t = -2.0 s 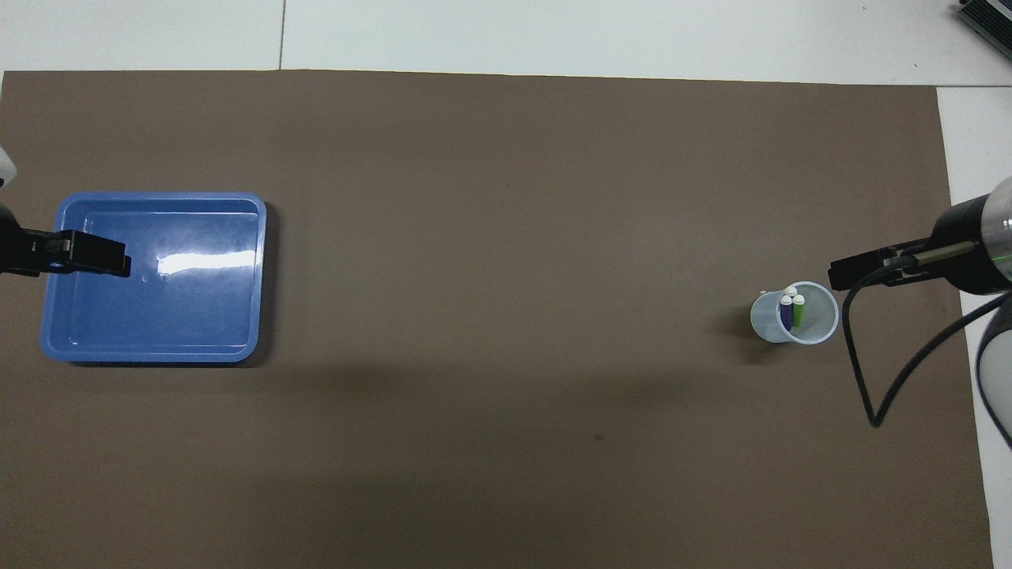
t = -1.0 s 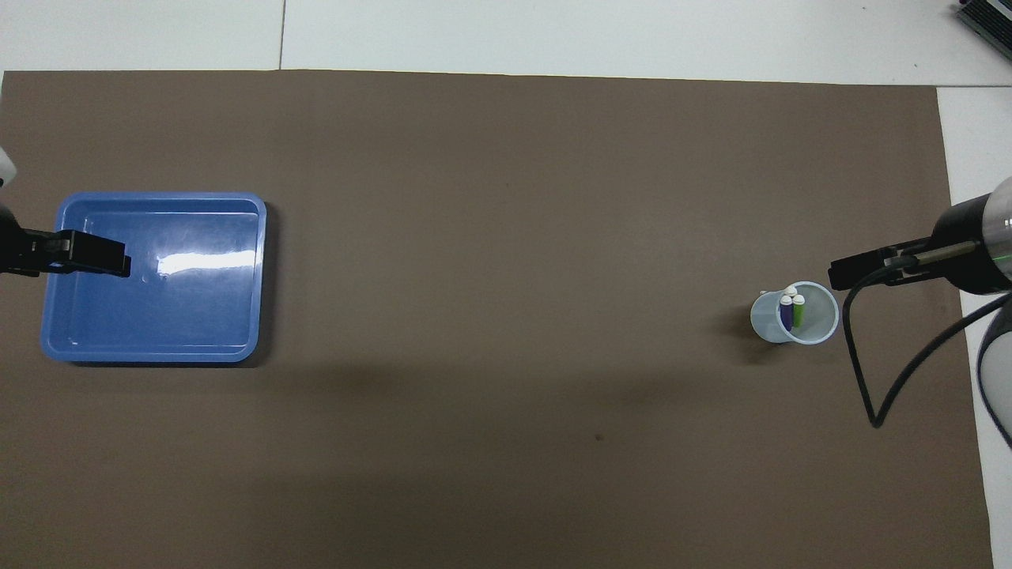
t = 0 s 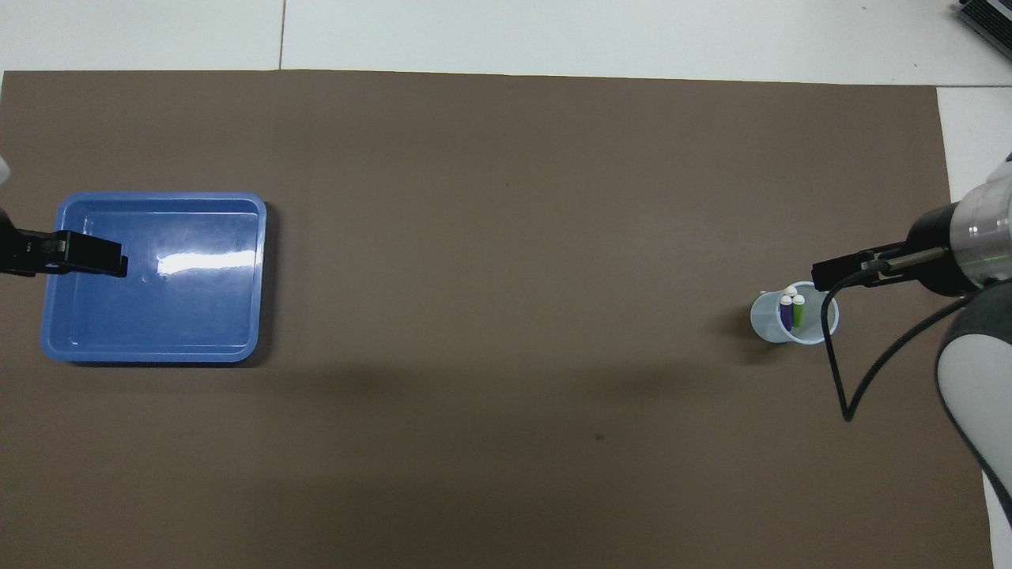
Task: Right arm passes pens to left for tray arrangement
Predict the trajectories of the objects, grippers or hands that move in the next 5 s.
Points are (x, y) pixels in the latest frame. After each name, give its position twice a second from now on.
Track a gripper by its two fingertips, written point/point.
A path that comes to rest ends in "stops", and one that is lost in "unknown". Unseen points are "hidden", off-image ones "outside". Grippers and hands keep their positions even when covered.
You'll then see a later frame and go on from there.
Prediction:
robot's left gripper: (117, 265)/(31, 266) (117, 265)/(30, 266) (119, 268)/(33, 269) (120, 273)/(34, 273) (119, 270)/(32, 271) (119, 266)/(33, 266) (125, 262)/(39, 261) (134, 270)/(50, 269) (149, 289)/(67, 288) (193, 318)/(117, 321) (271, 305)/(203, 323)
robot's right gripper: (901, 265)/(821, 279) (883, 269)/(807, 281) (851, 286)/(783, 295) (823, 287)/(766, 294) (826, 296)/(770, 301) (817, 303)/(773, 307) (809, 304)/(783, 306) (810, 299)/(787, 301) (816, 301)/(780, 304) (809, 296)/(790, 298) (822, 279)/(773, 280)

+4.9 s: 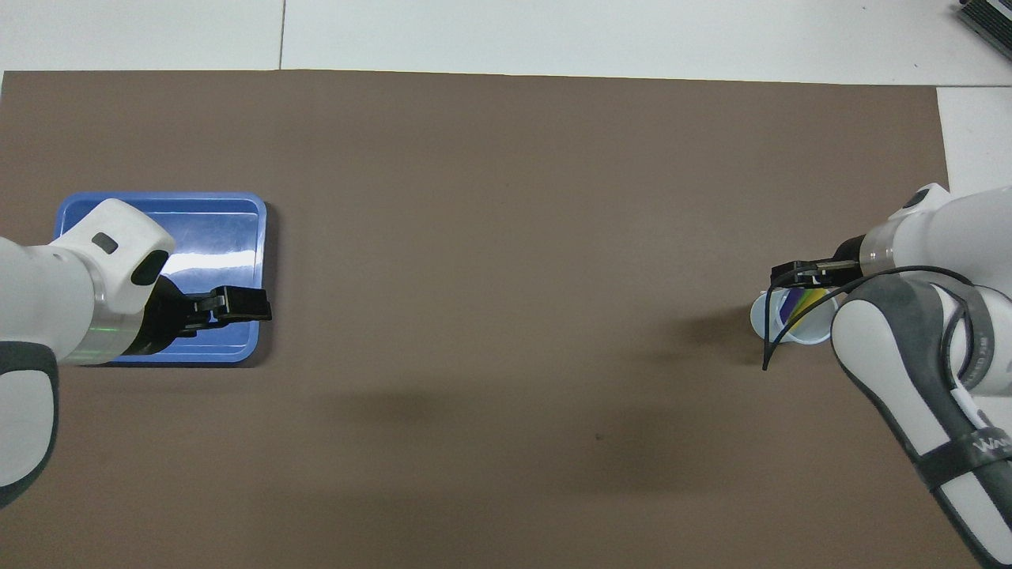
green pen: (806, 302) (806, 300) (802, 303) (804, 302) (806, 298) (817, 293) (807, 276) (704, 260) (599, 233) (523, 224) (484, 224)
robot's left gripper: (262, 309)/(192, 325) (302, 288)/(239, 315) (283, 281)/(221, 311) (273, 279)/(212, 310) (272, 279)/(212, 310) (272, 279)/(212, 310) (273, 279)/(212, 310) (287, 274)/(235, 317) (315, 236)/(296, 307) (353, 209)/(371, 286) (405, 228)/(420, 303)
robot's right gripper: (821, 282)/(776, 283) (815, 278)/(773, 279) (806, 286)/(773, 286) (802, 283)/(789, 283) (805, 283)/(793, 283) (835, 265)/(822, 266) (829, 239)/(814, 242) (733, 228)/(719, 226) (628, 208)/(617, 200) (552, 217)/(544, 206) (515, 231)/(509, 219)

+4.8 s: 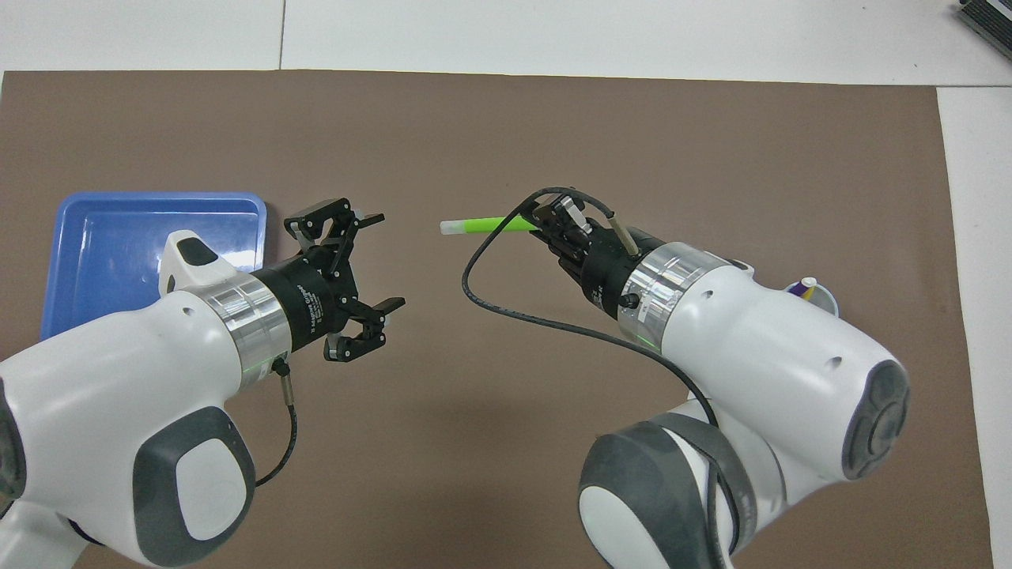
green pen: (490, 224) (477, 224) (466, 223) (466, 223) (466, 223) (466, 224) (467, 225) (470, 228) (472, 231) (474, 238) (443, 260)
robot's left gripper: (376, 217)/(396, 293) (433, 236)/(445, 309) (447, 239)/(453, 315) (435, 232)/(443, 312) (424, 198)/(439, 278) (436, 197)/(449, 274) (439, 192)/(453, 263) (453, 198)/(464, 252) (461, 215)/(463, 230) (468, 220)/(470, 234) (447, 242)/(445, 255)
robot's right gripper: (534, 224)/(528, 212) (510, 227)/(506, 214) (510, 227)/(506, 215) (510, 228)/(507, 215) (510, 228)/(507, 215) (510, 229)/(506, 216) (510, 230)/(506, 217) (511, 230)/(507, 217) (513, 233)/(509, 220) (516, 238)/(508, 212) (593, 272)/(555, 223)

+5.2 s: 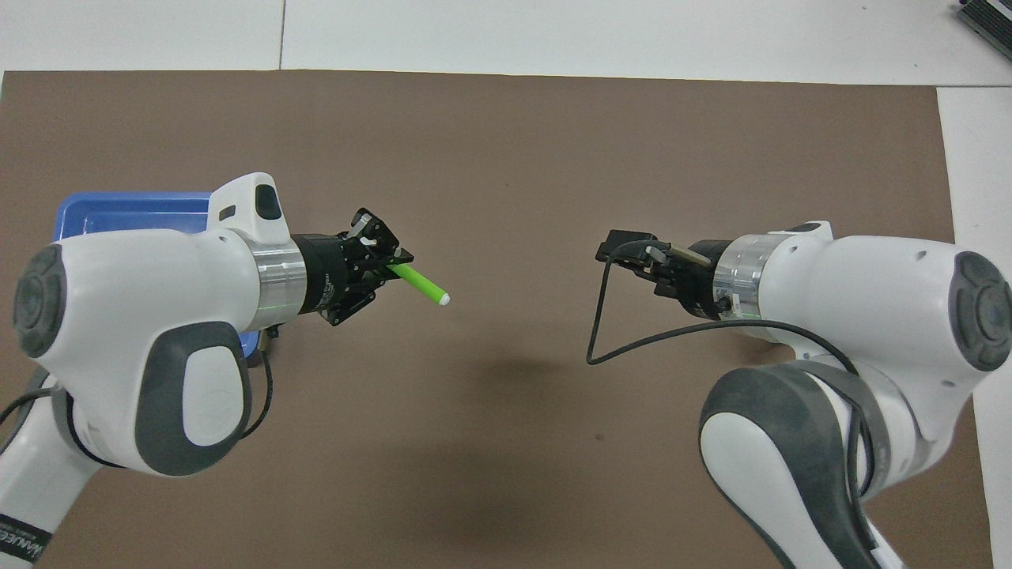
green pen: (408, 273) (302, 308) (214, 314) (191, 302) (198, 293) (204, 292) (189, 292) stops
purple pen: hidden (789, 302) (789, 302) (789, 302) (789, 302) (789, 302) (789, 305) (790, 308) (801, 303) (790, 284) (710, 264)
robot's left gripper: (404, 253)/(399, 265) (306, 285)/(296, 291) (218, 298)/(206, 299) (198, 291)/(187, 292) (207, 280)/(197, 281) (215, 281)/(205, 282) (211, 281)/(183, 282) (219, 279)/(170, 284) (216, 270)/(162, 275) (208, 249)/(151, 262) (267, 210)/(226, 257)
robot's right gripper: (657, 285)/(603, 254) (798, 280)/(731, 285) (830, 269)/(776, 289) (814, 274)/(784, 286) (809, 279)/(779, 291) (807, 281)/(786, 289) (810, 282)/(792, 288) (804, 288)/(793, 292) (823, 280)/(812, 283) (834, 242)/(821, 246) (744, 236)/(731, 236)

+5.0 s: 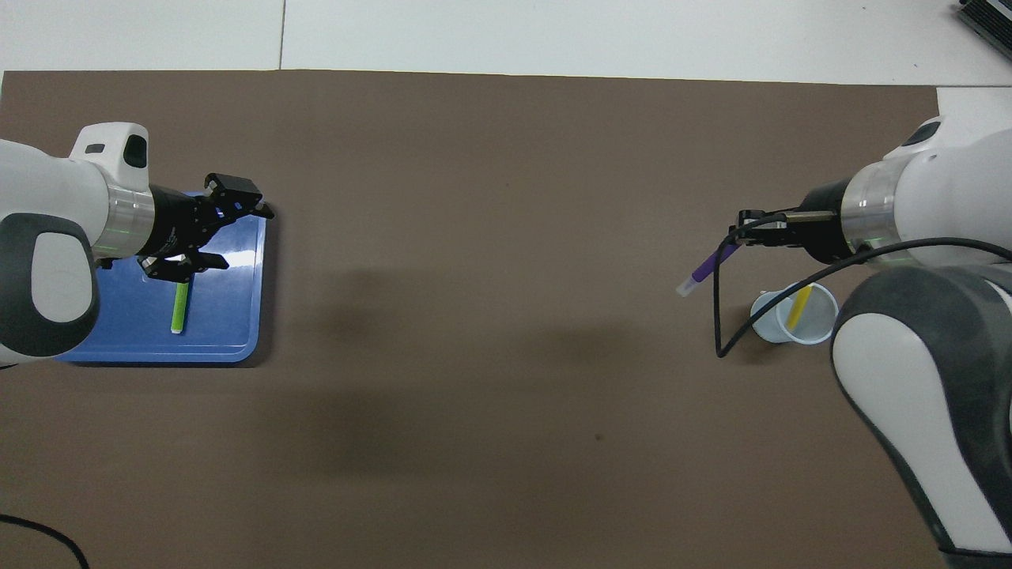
purple pen: (710, 264) (610, 244) (523, 236) (476, 232) (476, 232) (476, 230) (478, 231) (481, 239) (474, 243) (424, 260) (299, 298)
robot's left gripper: (267, 210)/(226, 257) (333, 170)/(325, 241) (394, 175)/(403, 250) (433, 195)/(446, 269) (447, 202)/(463, 269) (471, 208)/(488, 274) (476, 213)/(489, 261) (481, 226)/(484, 239) (482, 228)/(486, 242) (425, 246)/(422, 258) (306, 285)/(297, 292)
robot's right gripper: (744, 236)/(731, 236) (637, 222)/(627, 215) (529, 237)/(523, 227) (519, 240)/(513, 229) (520, 239)/(514, 228) (521, 238)/(516, 228) (522, 237)/(517, 227) (525, 238)/(520, 227) (533, 243)/(520, 213) (623, 271)/(573, 235) (724, 272)/(662, 268)

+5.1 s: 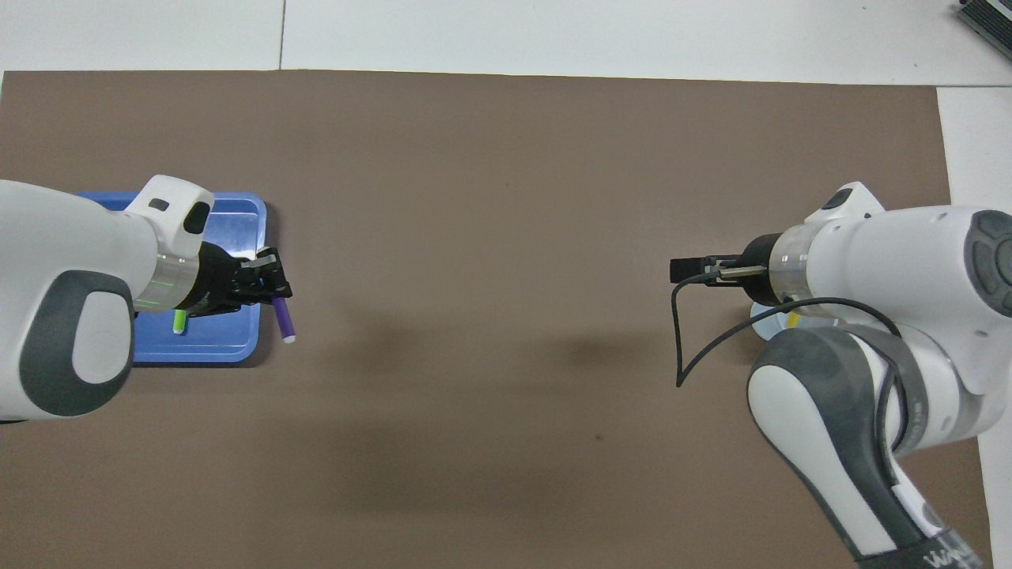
purple pen: (280, 303) (151, 304) (122, 299) (130, 294) (134, 293) (138, 292) (139, 292) (139, 292) (139, 292) (139, 292) hidden
yellow pen: (799, 307) (799, 307) (798, 307) (797, 310) (798, 309) (799, 308) (804, 307) (823, 281) (764, 257) (656, 230) (574, 199)
robot's left gripper: (284, 288)/(274, 293) (154, 300)/(142, 301) (130, 294)/(119, 294) (137, 289)/(126, 289) (140, 287)/(129, 287) (153, 287)/(106, 286) (150, 273)/(95, 276) (190, 224)/(139, 254) (276, 186)/(252, 249) (309, 167)/(315, 242) (404, 190)/(416, 264)
robot's right gripper: (739, 272)/(677, 272) (832, 263)/(777, 286) (816, 269)/(776, 287) (831, 274)/(797, 288) (826, 277)/(797, 287) (811, 284)/(798, 288) (818, 284)/(807, 287) (856, 246)/(844, 250) (791, 225)/(778, 226) (688, 211)/(677, 204) (591, 193)/(587, 181)

